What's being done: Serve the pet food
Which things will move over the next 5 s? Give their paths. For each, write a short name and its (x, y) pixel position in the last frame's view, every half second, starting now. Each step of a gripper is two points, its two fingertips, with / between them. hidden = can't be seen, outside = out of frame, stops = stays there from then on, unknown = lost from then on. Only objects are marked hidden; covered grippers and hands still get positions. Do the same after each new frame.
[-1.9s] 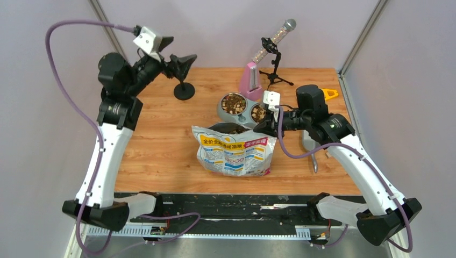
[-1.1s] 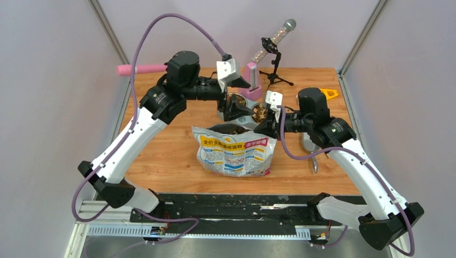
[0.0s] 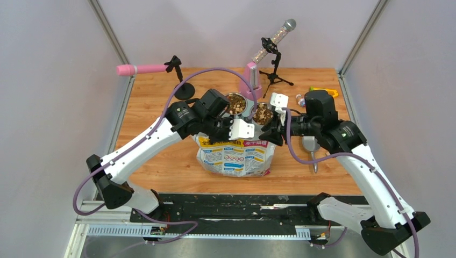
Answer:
printed pet food bag: (234, 152) (232, 155) (231, 157) (230, 159) (230, 160) (230, 160) (230, 161) (230, 161) (233, 160) (242, 159) (249, 159)
robot's left gripper: (229, 139)/(229, 139) (227, 145)/(227, 145) (226, 146)/(226, 146) (227, 147)/(227, 147) (228, 148)/(228, 148) (228, 149)/(228, 149) (228, 150)/(228, 150) (228, 149)/(228, 149) (228, 140)/(228, 151) (223, 134)/(224, 150) (221, 139)/(221, 139)
robot's right gripper: (259, 137)/(261, 130) (264, 143)/(268, 131) (266, 139)/(266, 138) (261, 140)/(262, 132) (256, 138)/(256, 138) (252, 144)/(251, 136) (248, 141)/(248, 140) (240, 143)/(240, 142) (245, 139)/(245, 139) (256, 140)/(256, 139) (259, 141)/(259, 139)

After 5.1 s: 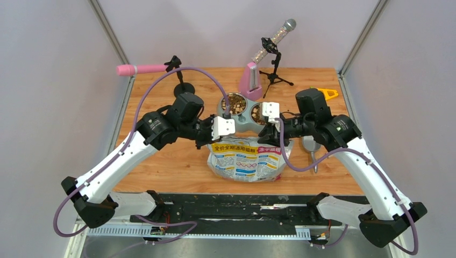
printed pet food bag: (249, 159) (249, 159) (249, 159) (247, 158) (247, 156) (256, 153) (263, 153) (259, 153) (254, 153) (248, 152) (242, 150)
robot's left gripper: (221, 141)/(221, 141) (221, 142)/(221, 142) (222, 141)/(222, 141) (220, 141)/(220, 141) (222, 136)/(222, 136) (221, 126)/(221, 126) (207, 111)/(214, 133) (230, 126)/(228, 147) (231, 133)/(231, 133) (224, 131)/(224, 131) (217, 129)/(217, 129)
robot's right gripper: (258, 141)/(258, 136) (247, 142)/(247, 141) (240, 147)/(239, 135) (228, 139)/(228, 138) (235, 135)/(235, 134) (248, 130)/(248, 129) (255, 132)/(255, 131) (243, 130)/(243, 130) (237, 131)/(237, 130) (247, 130)/(247, 129) (271, 127)/(272, 126)

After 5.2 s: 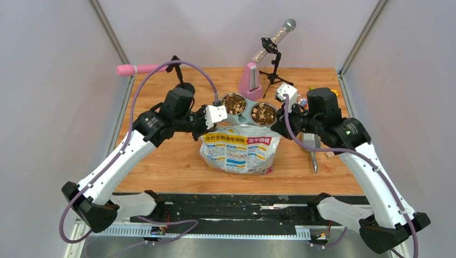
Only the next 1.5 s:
robot's left gripper: (215, 129)/(215, 129) (207, 100)/(218, 123) (203, 50)/(228, 56) (136, 119)/(160, 109)
robot's right gripper: (272, 128)/(273, 127) (266, 122)/(284, 107) (315, 77)/(336, 86) (322, 104)/(338, 119)

